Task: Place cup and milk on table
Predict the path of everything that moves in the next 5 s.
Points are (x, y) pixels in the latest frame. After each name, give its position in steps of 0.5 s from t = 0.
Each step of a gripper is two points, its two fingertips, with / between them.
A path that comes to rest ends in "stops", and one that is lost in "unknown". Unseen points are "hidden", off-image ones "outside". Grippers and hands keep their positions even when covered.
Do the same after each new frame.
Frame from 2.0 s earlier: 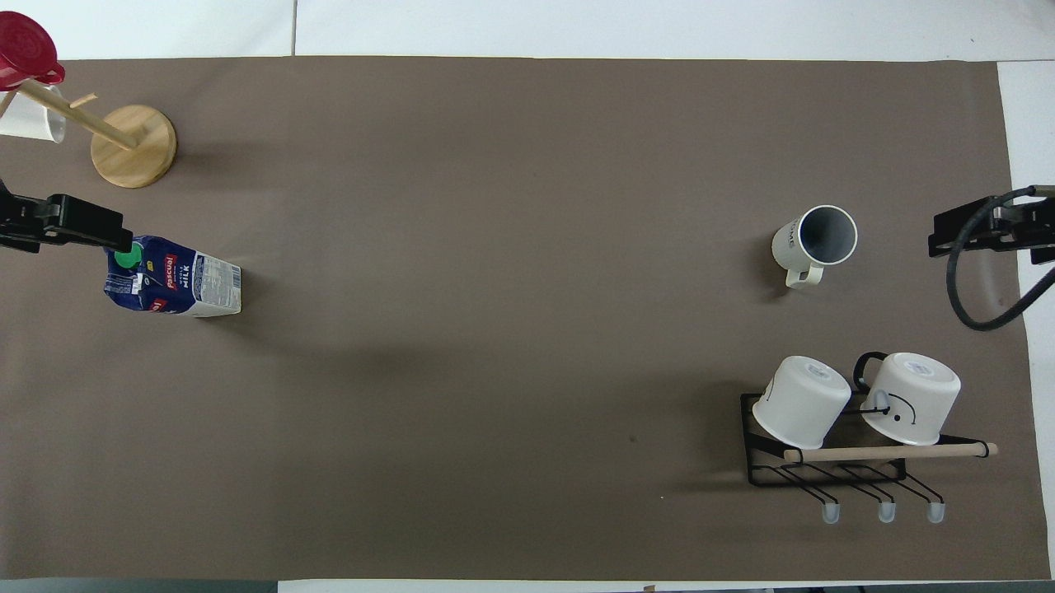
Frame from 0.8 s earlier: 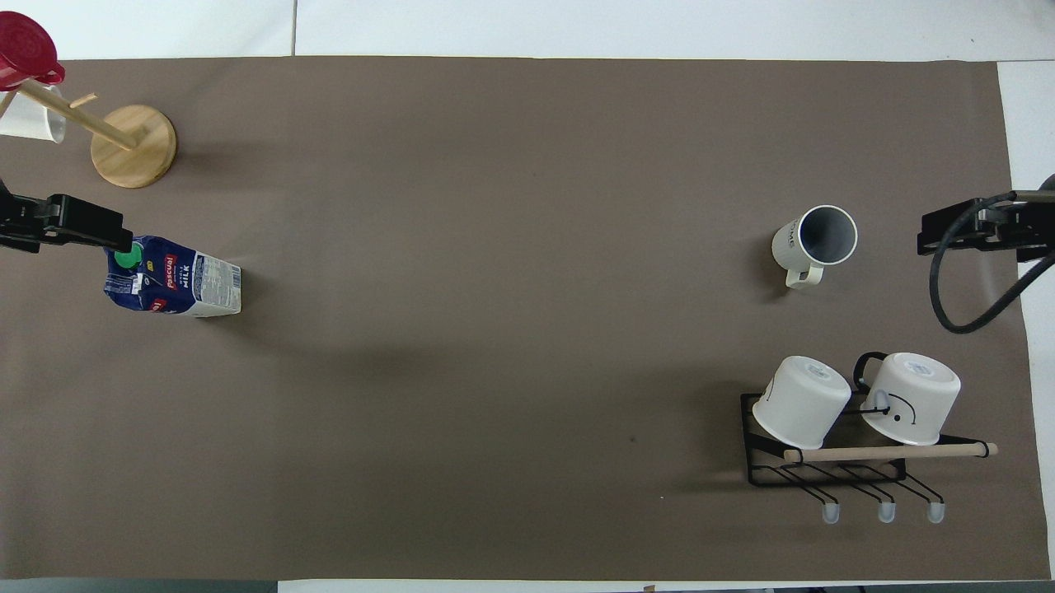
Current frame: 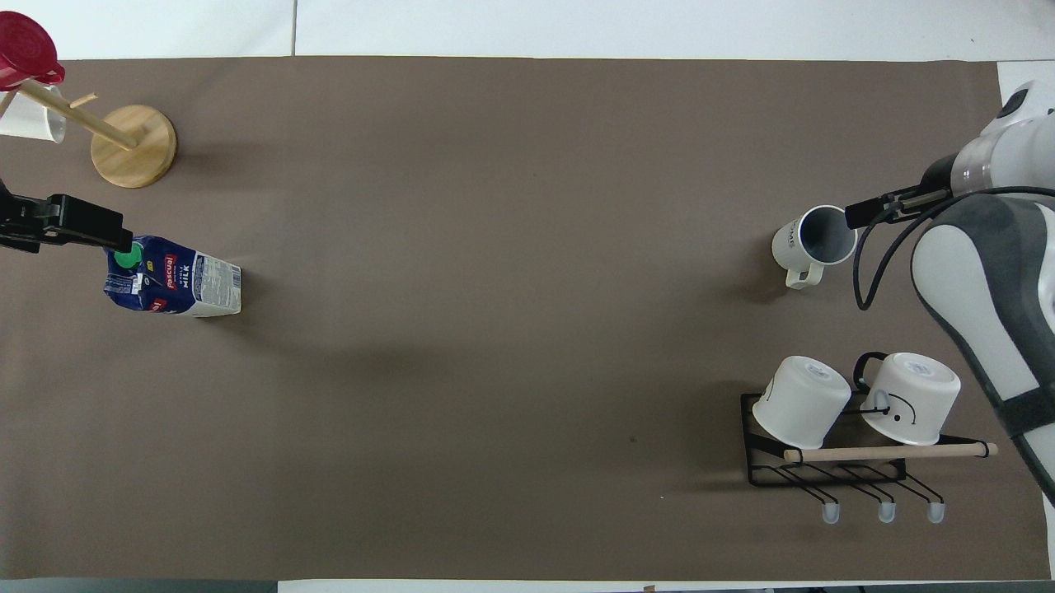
white mug with dark interior: (814, 242) (814, 242) (815, 242) (817, 243) (823, 239) (774, 229) (687, 239) (629, 251) (588, 267) (575, 278) (571, 289)
blue milk carton with green cap: (171, 277) (171, 277) (171, 277) (171, 277) (171, 277) (171, 277) (171, 277) (171, 277) (167, 272) (150, 251) (240, 222)
robot's left gripper: (120, 240)/(33, 242) (120, 240)/(33, 242) (120, 240)/(33, 242) (120, 240)/(33, 242) (98, 230)/(11, 235) (104, 223)/(21, 229) (125, 232)/(47, 238) (162, 248)/(91, 254) (155, 259)/(112, 263) (125, 235)/(93, 237) (213, 198)/(178, 202)
robot's right gripper: (925, 200)/(855, 215) (897, 216)/(836, 234) (878, 226)/(834, 239) (845, 237)/(841, 239) (856, 228)/(852, 229) (807, 215)/(804, 216) (712, 230)/(708, 231) (658, 243)/(654, 244) (624, 254)/(621, 255) (612, 266)/(609, 267) (600, 278)/(597, 278)

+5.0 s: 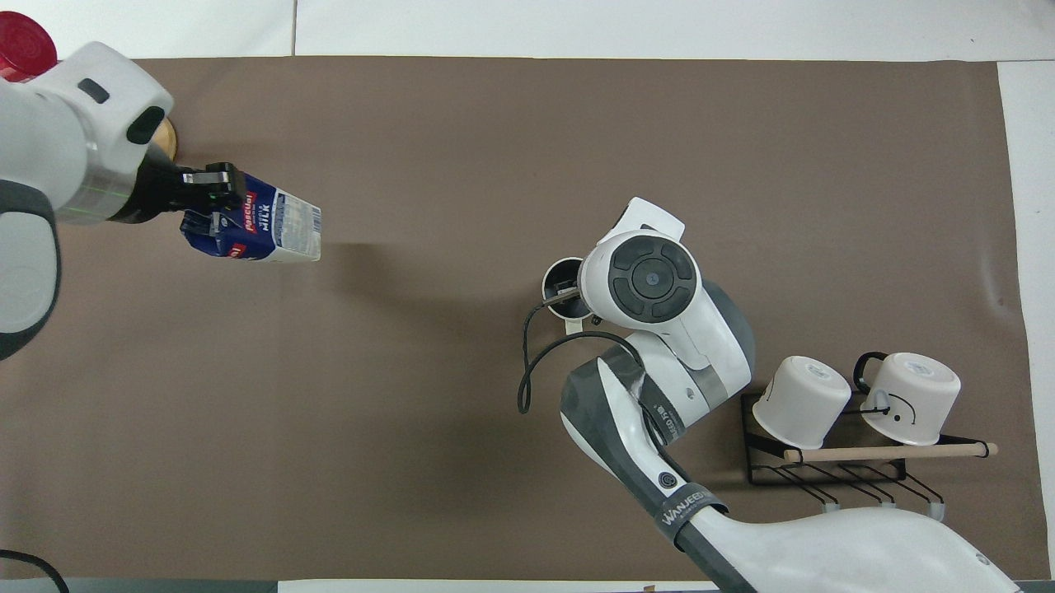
blue milk carton with green cap: (251, 219) (369, 248) (453, 261) hidden hidden hidden hidden (495, 273) stops
robot's left gripper: (229, 197)/(194, 201) (365, 223)/(332, 228) (466, 237)/(435, 243) (502, 255)/(471, 259) (509, 264)/(478, 269) (508, 267)/(479, 272) (520, 261)/(459, 272) (432, 225)/(357, 245) (254, 219)/(177, 233) (103, 208)/(18, 221) (122, 210)/(39, 219)
robot's right gripper: (600, 278)/(597, 279) (640, 248)/(595, 255) (804, 181)/(722, 179) (991, 221)/(894, 211) (1033, 246)/(936, 230) stops

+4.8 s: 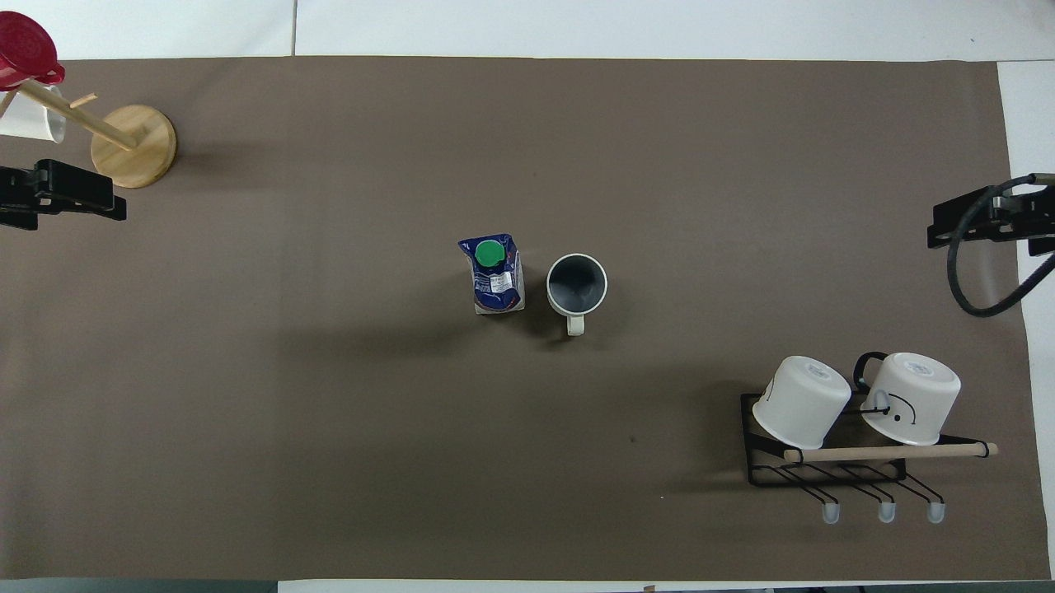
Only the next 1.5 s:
robot's left gripper: (113, 208)/(29, 218) (134, 214)/(50, 221) (123, 236)/(35, 242) (117, 243)/(28, 250)

